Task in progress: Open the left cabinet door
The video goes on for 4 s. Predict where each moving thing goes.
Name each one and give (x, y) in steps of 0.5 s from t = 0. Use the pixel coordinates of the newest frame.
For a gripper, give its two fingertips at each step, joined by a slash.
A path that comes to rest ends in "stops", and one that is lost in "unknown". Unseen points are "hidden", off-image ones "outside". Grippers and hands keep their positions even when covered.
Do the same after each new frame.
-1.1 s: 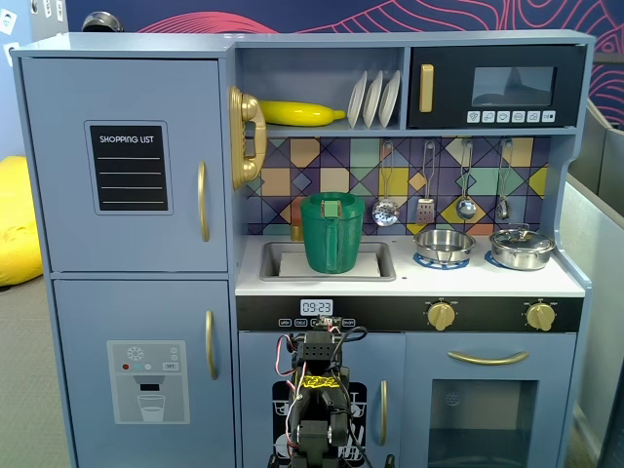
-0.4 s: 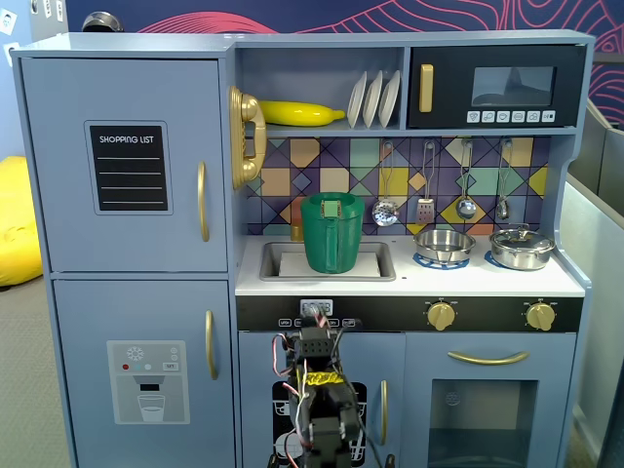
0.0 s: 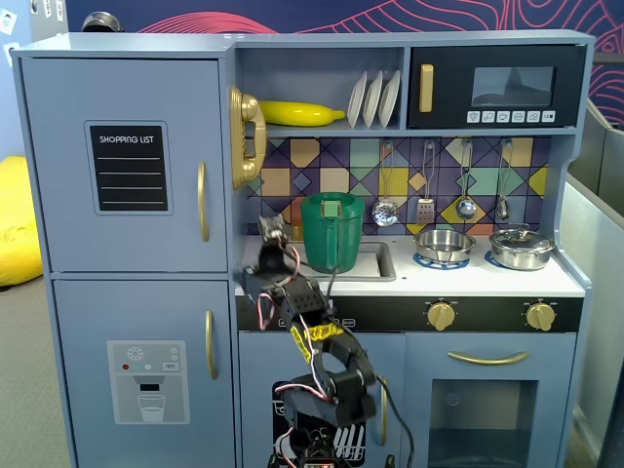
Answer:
blue door with shopping list: (129, 166) (129, 166) (127, 169) (120, 175) (118, 176) (111, 179) (81, 189) stops
gripper: (255, 273)/(246, 274) (222, 221)/(209, 225) (181, 211)/(169, 217) (175, 214)/(164, 219) (248, 213)/(246, 213) (195, 224)/(194, 224) (148, 238)/(148, 239) (290, 316)/(289, 315) (325, 414)/(324, 414)

